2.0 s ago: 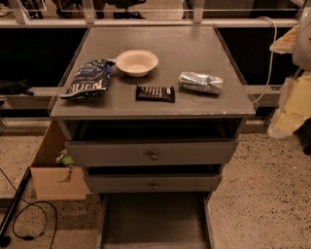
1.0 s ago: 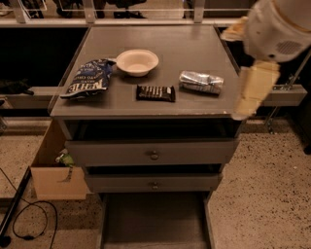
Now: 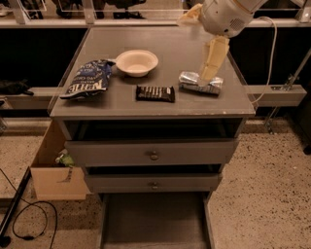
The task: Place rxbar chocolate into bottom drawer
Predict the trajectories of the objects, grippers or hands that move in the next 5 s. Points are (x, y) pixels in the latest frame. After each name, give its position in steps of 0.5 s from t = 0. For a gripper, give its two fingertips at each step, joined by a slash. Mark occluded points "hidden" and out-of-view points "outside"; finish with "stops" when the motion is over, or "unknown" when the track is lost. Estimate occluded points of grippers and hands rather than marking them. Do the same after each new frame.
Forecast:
robot gripper with yellow fingers: (202, 84)/(178, 23) (199, 83)/(176, 24) (190, 83)/(181, 28) (182, 89)/(181, 41) (176, 94)/(178, 50) (171, 99)/(172, 57) (165, 106)/(165, 67) (161, 109)/(161, 70) (159, 105)/(158, 68) (159, 103)/(159, 67) (161, 106)/(159, 70)

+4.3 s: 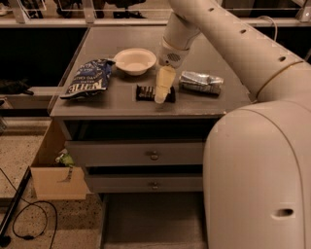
black rxbar chocolate bar: (155, 94) (155, 94) (155, 94) (155, 94) (155, 92) (155, 90) (155, 90) (155, 90) (168, 81) (180, 73) (186, 73)
robot gripper with yellow fingers: (159, 102)/(158, 66) (160, 105)/(159, 69) (162, 108)/(160, 72) (162, 109)/(159, 74) (160, 103)/(159, 79) (159, 97)/(158, 83) (159, 97)/(158, 83) (160, 97)/(159, 82) (173, 88)/(172, 72) (185, 80)/(184, 63) (190, 82)/(189, 62)

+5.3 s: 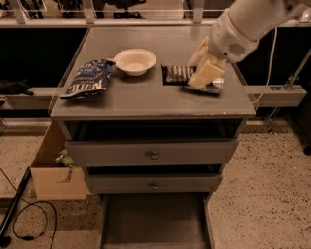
black rxbar chocolate bar: (189, 76) (208, 118) (207, 147) (198, 167) (191, 186) (189, 188) (188, 195) (186, 203) (181, 204) (174, 203) (172, 204)
robot gripper with yellow fingers: (192, 86)/(190, 64) (210, 129)/(209, 105) (207, 160)/(209, 134) (196, 182)/(200, 156) (188, 200)/(192, 175) (186, 202)/(191, 178) (185, 208)/(189, 185) (183, 215)/(187, 194) (178, 215)/(181, 196) (172, 213)/(175, 195) (170, 214)/(173, 196)

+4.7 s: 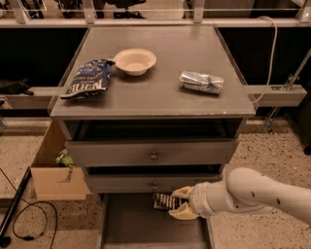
black rxbar chocolate bar: (172, 203) (172, 204) (173, 206) (173, 208) (174, 209) (175, 209) (173, 211) (172, 212) (169, 214) (168, 218) (168, 219)
robot gripper with yellow fingers: (170, 213)/(173, 195) (170, 214)/(173, 196) (171, 216)/(173, 198) (171, 217)/(172, 199) (171, 217)/(172, 200) (171, 218)/(173, 201) (171, 218)/(173, 203) (170, 219)/(172, 205) (167, 221)/(169, 208) (166, 224)/(169, 212) (166, 226)/(170, 214)

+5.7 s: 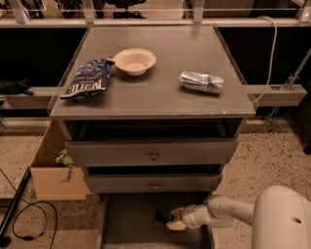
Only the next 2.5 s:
black rxbar chocolate bar: (168, 218) (166, 219) (165, 219) (165, 220) (165, 219) (168, 227)
robot gripper with yellow fingers: (167, 225)/(170, 213) (165, 225)/(169, 213) (164, 225)/(168, 213) (165, 225)/(168, 214) (164, 226)/(169, 214) (165, 236)/(174, 208)

